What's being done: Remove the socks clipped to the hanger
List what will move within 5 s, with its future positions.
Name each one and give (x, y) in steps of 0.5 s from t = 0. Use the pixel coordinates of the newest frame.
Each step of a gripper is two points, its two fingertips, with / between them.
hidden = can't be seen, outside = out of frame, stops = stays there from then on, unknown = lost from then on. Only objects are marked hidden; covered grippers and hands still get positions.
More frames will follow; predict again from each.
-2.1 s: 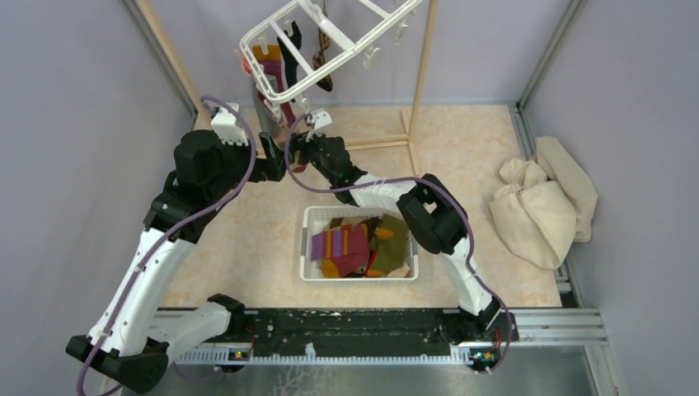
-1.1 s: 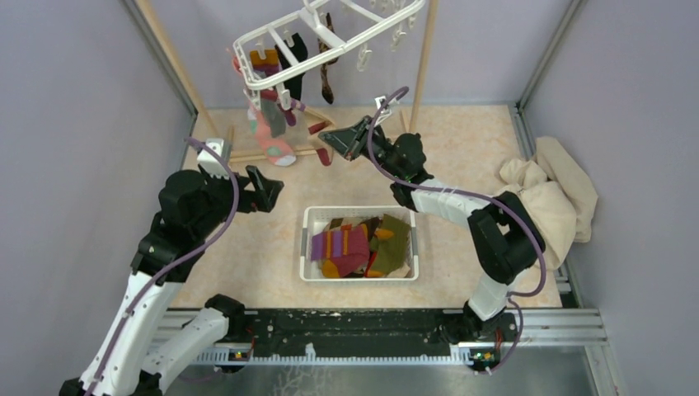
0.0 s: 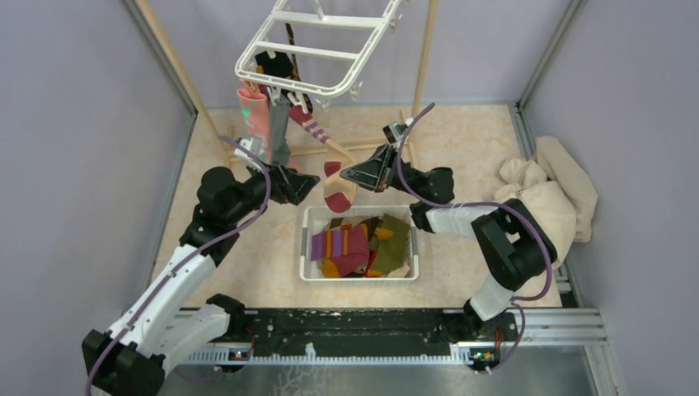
beige sock with purple stripes: (327, 156) (330, 156) (329, 154) (326, 153) (323, 151) (319, 147) (308, 146) (312, 148) (320, 149) (317, 151) (313, 154)
grey sock: (280, 132) (294, 132) (295, 130) (286, 131) (277, 127) stops
robot's left gripper: (297, 171)/(318, 177) (308, 168)/(326, 178) (310, 173)/(325, 186) (317, 173)/(331, 185) (324, 170)/(331, 177) (328, 168)/(328, 168) (317, 164)/(317, 164) (331, 166)/(331, 166) (343, 166)/(343, 166) (334, 169)/(334, 169) (328, 177)/(328, 177)
robot's right gripper: (340, 172)/(340, 172) (338, 168)/(338, 169) (336, 161)/(336, 161) (336, 159)/(336, 159) (335, 159)/(335, 159) (335, 160)/(334, 161) (333, 161)/(334, 163) (353, 135)/(365, 130) (386, 98)/(401, 96) (366, 55)/(376, 55) (357, 47)/(364, 48)

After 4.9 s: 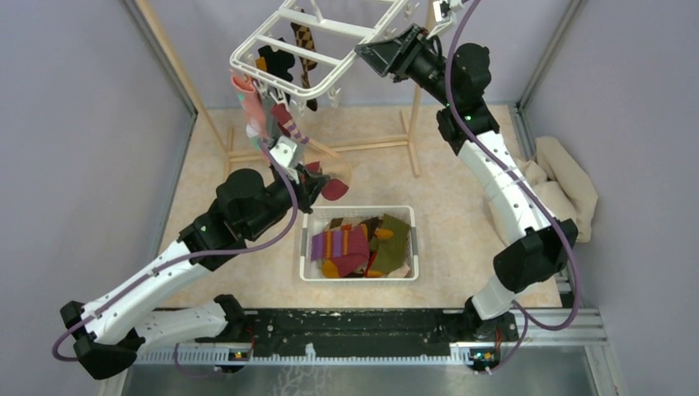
beige sock with purple stripes: (313, 153) (312, 156) (321, 159) (332, 155) (329, 153) (326, 151) (337, 144) (359, 137) (357, 141) (354, 145) (360, 141)
grey sock: (272, 125) (275, 127) (289, 131) (312, 130) (296, 131) (279, 132) (274, 121) (285, 135) (292, 134) (297, 133) (293, 129)
pink patterned sock: (252, 117) (250, 114) (259, 128) (283, 142) (268, 137) (251, 132) (260, 129) (258, 135) (263, 138) stops
black sock: (278, 63) (269, 56) (257, 74) (266, 80) (269, 75) (271, 70) (269, 63) (265, 75) (262, 77) (260, 80) (262, 71)
brown argyle sock: (305, 61) (293, 47) (271, 54) (270, 70) (285, 68) (301, 66) (294, 50) (290, 65) (282, 67) (274, 68) (281, 57)
maroon sock with orange cuff: (265, 88) (258, 80) (255, 104) (260, 117) (260, 115) (261, 113) (259, 88) (265, 111) (260, 110) (255, 108) (264, 109)
robot's left gripper: (329, 176)/(329, 176) (323, 180)/(323, 180) (320, 182)/(320, 182) (321, 184)/(321, 184) (337, 181)/(337, 181) (354, 184)/(354, 184) (389, 172)/(389, 172) (412, 155)/(412, 155) (410, 165)/(410, 165) (384, 168)/(384, 168) (399, 173)/(399, 173)
robot's right gripper: (357, 47)/(365, 48) (355, 50)/(359, 52) (387, 33)/(391, 36) (404, 30)/(412, 34) (392, 77)/(414, 72) (360, 101)/(376, 93) (401, 80)/(422, 74) (409, 74)/(430, 68) (410, 69)/(431, 63) (382, 80)/(399, 72) (381, 73)/(395, 66)

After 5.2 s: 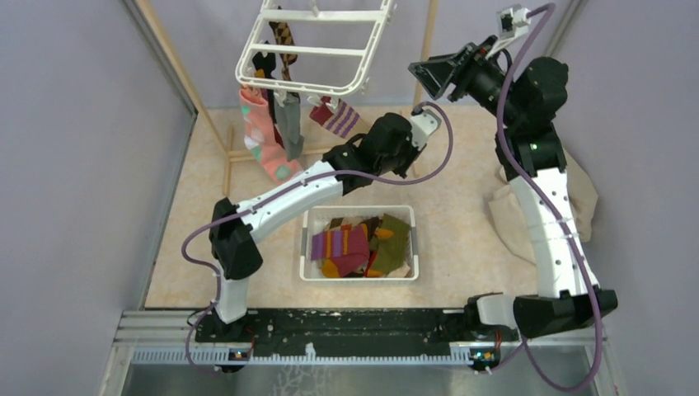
beige sock with purple stripes: (364, 138) (368, 134) (371, 132) (360, 138) (348, 144) (337, 141) (337, 136) (335, 139) (325, 140) (313, 142) (298, 145)
grey sock: (289, 127) (306, 126) (320, 125) (303, 129) (297, 130) (302, 132) (305, 131) (300, 129) (290, 129) (280, 128) (269, 128)
pink patterned sock: (263, 139) (277, 140) (287, 139) (275, 137) (271, 141) (273, 143) (274, 140) (270, 134) (263, 131) (256, 126) (250, 121)
black sock: (263, 66) (259, 76) (257, 84) (264, 78) (263, 73) (261, 76) (261, 79) (260, 77) (262, 72) (268, 67) (271, 63)
brown argyle sock: (285, 51) (269, 56) (257, 61) (277, 65) (280, 59) (273, 63) (270, 67) (269, 65) (276, 62) (289, 63) (299, 64)
maroon sock with orange cuff: (270, 109) (269, 120) (269, 125) (267, 104) (265, 102) (262, 103) (263, 103) (262, 102) (257, 98) (260, 92) (262, 87)
robot's left gripper: (412, 156)/(412, 156) (420, 141)/(420, 141) (409, 158)/(409, 158) (397, 163)/(397, 163) (390, 177)/(390, 177) (369, 186)/(388, 206) (343, 179)/(370, 198) (295, 171)/(327, 178) (287, 170)/(320, 175) stops
robot's right gripper: (410, 65)/(427, 59) (433, 65)/(452, 62) (434, 69)/(451, 67) (416, 78)/(429, 73) (350, 98)/(362, 85) (397, 117)/(415, 114) (377, 139)/(387, 133) (343, 144)/(357, 132) (334, 153)/(345, 141) (331, 159)/(337, 145) (296, 177)/(304, 161)

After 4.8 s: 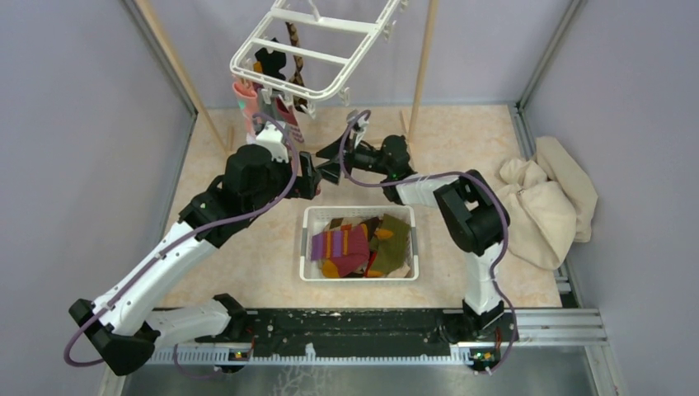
beige sock with purple stripes: (300, 147) (293, 142) (302, 145) (321, 153) (328, 155) (326, 152) (324, 149) (323, 145) (322, 146) stops
grey sock: (270, 128) (267, 127) (268, 127) (271, 127) (276, 129) (284, 132) (291, 135) (293, 140) (286, 141) stops
pink patterned sock: (250, 121) (249, 119) (252, 121) (256, 125) (260, 130) (265, 135) (270, 140) (270, 140) (265, 136) stops
robot's left gripper: (286, 169)/(319, 174) (272, 165)/(305, 169) (258, 164)/(293, 168) (262, 145)/(296, 149) (263, 123)/(297, 125) (264, 117)/(297, 117) (265, 116)/(297, 114) (279, 117)/(309, 113) (281, 104)/(309, 99) (285, 97)/(306, 94) (280, 97)/(305, 92)
robot's right gripper: (309, 170)/(315, 155) (285, 168)/(295, 161) (294, 174)/(294, 174) (318, 180)/(318, 180) (333, 187)/(333, 187) (308, 192)/(309, 192) (320, 185)/(320, 185) (329, 176)/(329, 176) stops

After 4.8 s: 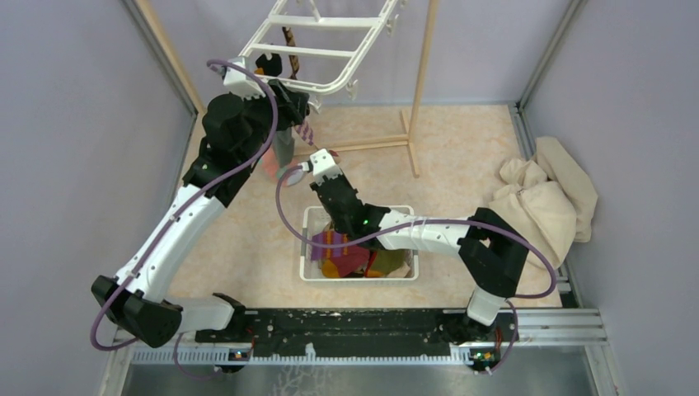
beige sock with purple stripes: (319, 148) (319, 150) (320, 179) (320, 203) (333, 219) (346, 236) (332, 246) (324, 250) stops
grey sock: (284, 142) (288, 141) (285, 140) (285, 138) (291, 133) (296, 129) (292, 130) (285, 131) (280, 127) (271, 125) (268, 125)
pink patterned sock: (263, 135) (268, 137) (268, 136) (268, 136) (272, 141) (276, 146) (270, 142) (262, 136) (259, 136) (255, 131) (253, 127)
brown argyle sock: (292, 58) (291, 55) (295, 59) (297, 61) (291, 60) (285, 58) (284, 60) (289, 65) (297, 68) (302, 66) (305, 64)
robot's left gripper: (281, 97)/(305, 92) (281, 97)/(302, 93) (288, 91)/(293, 90) (288, 91)/(296, 90) (291, 101)/(319, 101) (287, 129)/(315, 133) (279, 149)/(307, 153) (273, 150)/(302, 153) (243, 151)/(275, 150) (232, 171)/(265, 166) (240, 186)/(271, 178)
robot's right gripper: (332, 174)/(332, 174) (332, 176)/(332, 176) (331, 177)/(332, 177) (333, 177)/(334, 177) (355, 181)/(355, 180) (351, 217)/(352, 217) (334, 233)/(336, 231) (331, 226)/(347, 212) (316, 210)/(334, 195) (305, 200)/(323, 186) (310, 183)/(326, 172)

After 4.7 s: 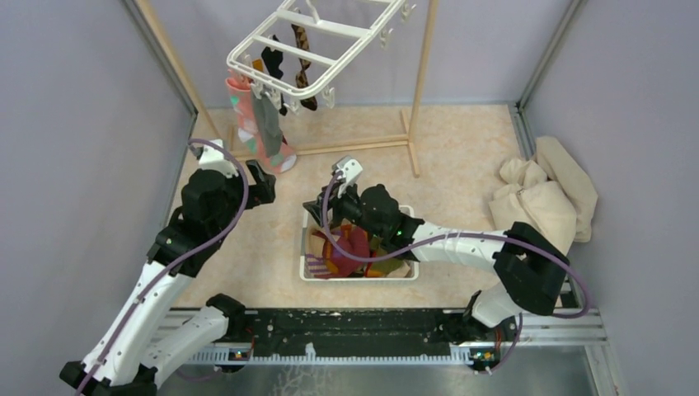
grey sock: (269, 125) (268, 125) (267, 126) (265, 127) (268, 128) (269, 128) (278, 131) (296, 137) (307, 141) (305, 144) (301, 148)
pink patterned sock: (253, 128) (252, 127) (251, 126) (250, 125) (251, 125) (251, 125) (254, 124) (261, 130) (264, 143) (265, 136) (263, 145)
robot's left gripper: (240, 182)/(272, 176) (243, 186)/(273, 178) (238, 189)/(261, 175) (243, 188)/(265, 175) (242, 185)/(264, 173) (240, 182)/(263, 170) (241, 181)/(263, 170) (245, 168)/(266, 159) (254, 135)/(270, 135) (261, 133)/(274, 136) (263, 124)/(275, 131)
robot's right gripper: (305, 201)/(322, 187) (308, 179)/(322, 170) (282, 160)/(294, 151) (277, 152)/(287, 144) (271, 147)/(277, 141) (268, 138)/(270, 136) (282, 159)/(282, 159) (292, 151)/(292, 151) (306, 149)/(306, 149) (302, 158)/(302, 158) (299, 163)/(300, 163)

